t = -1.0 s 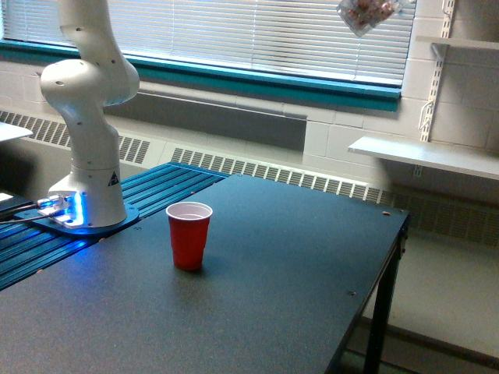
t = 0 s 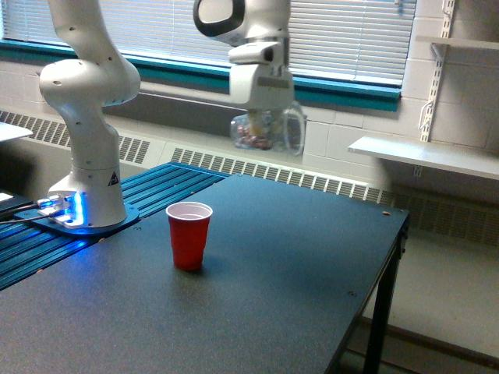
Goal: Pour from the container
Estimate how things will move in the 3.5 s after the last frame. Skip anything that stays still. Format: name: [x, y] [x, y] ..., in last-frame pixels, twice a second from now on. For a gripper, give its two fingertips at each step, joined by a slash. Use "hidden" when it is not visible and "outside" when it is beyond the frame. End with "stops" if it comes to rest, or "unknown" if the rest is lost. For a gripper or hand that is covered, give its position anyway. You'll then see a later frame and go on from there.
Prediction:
clear plastic container: [267, 129] [245, 116] [235, 105] [220, 110] [202, 121] [196, 127] [194, 130] [194, 126]
red plastic cup: [189, 235] [189, 235] [189, 235] [189, 235] [189, 235] [190, 241] [196, 269] [196, 284]
wrapped peppermint candy: [262, 143] [237, 128] [228, 115] [218, 118] [202, 131] [210, 157] [240, 210] [263, 223]
wrapped peppermint candy: [249, 140] [228, 125] [222, 111] [212, 113] [202, 124] [206, 155] [229, 235] [253, 266]
wrapped peppermint candy: [257, 143] [233, 128] [225, 116] [213, 119] [196, 131] [199, 166] [213, 266] [221, 323]
wrapped peppermint candy: [242, 133] [221, 121] [215, 108] [204, 110] [192, 120] [192, 146] [201, 220] [210, 263]
gripper: [267, 133]/[269, 133] [243, 123]/[246, 123] [233, 109]/[236, 109] [218, 111]/[221, 110] [198, 121]/[201, 121] [192, 125]/[195, 125] [189, 131]/[193, 131] [190, 124]/[194, 123]

